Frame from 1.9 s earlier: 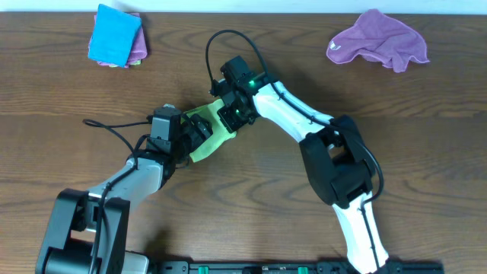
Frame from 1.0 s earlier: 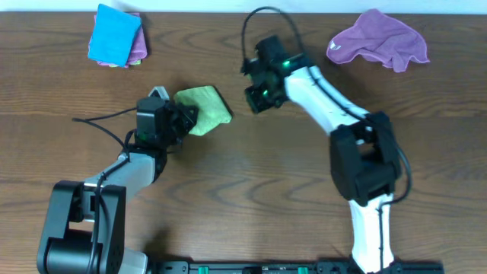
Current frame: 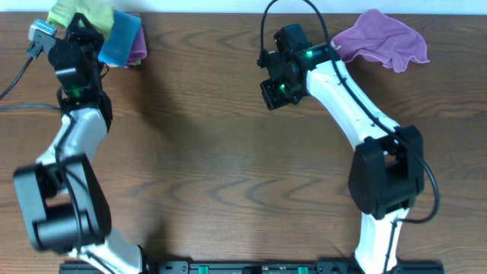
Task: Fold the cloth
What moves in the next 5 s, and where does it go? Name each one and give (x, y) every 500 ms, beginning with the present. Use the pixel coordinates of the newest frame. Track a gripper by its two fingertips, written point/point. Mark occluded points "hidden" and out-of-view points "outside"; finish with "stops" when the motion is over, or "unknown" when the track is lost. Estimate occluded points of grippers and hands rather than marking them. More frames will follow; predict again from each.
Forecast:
green cloth: (81, 14) (95, 13) (112, 24) (114, 32) (111, 37) stops
robot's left gripper: (77, 16)/(77, 15) (89, 1)/(89, 1) (108, 30)/(108, 30) (97, 52)/(101, 24) (90, 56)/(92, 28) (58, 77)/(58, 46) (27, 75)/(48, 47) (60, 122)/(106, 108) (86, 158)/(123, 141) (99, 166)/(128, 142) (110, 179)/(133, 151)
robot's right gripper: (268, 101)/(268, 101) (271, 105)/(271, 105) (265, 109)/(265, 109) (265, 109)/(265, 109) (261, 111)/(261, 111) (257, 112)/(257, 112) (258, 102)/(272, 95) (305, 88)/(350, 74) (311, 124)/(352, 111) (312, 128)/(352, 115) (312, 128)/(352, 115)

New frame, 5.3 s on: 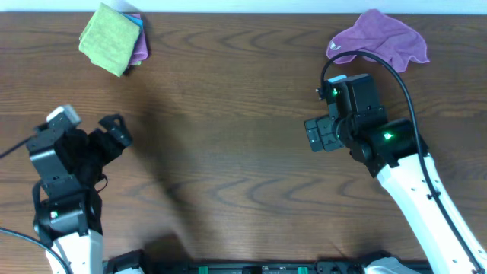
robot's left gripper: (90, 133)/(122, 115) (101, 152)/(144, 148) (108, 173)/(148, 168) (102, 174)/(143, 168) stops
robot's right gripper: (312, 128)/(352, 115) (312, 128)/(352, 115) (312, 128)/(353, 115) (312, 128)/(353, 115) (312, 128)/(353, 115) (312, 128)/(353, 115) (359, 117)/(413, 109) (342, 156)/(389, 145) (329, 168)/(371, 157) stops

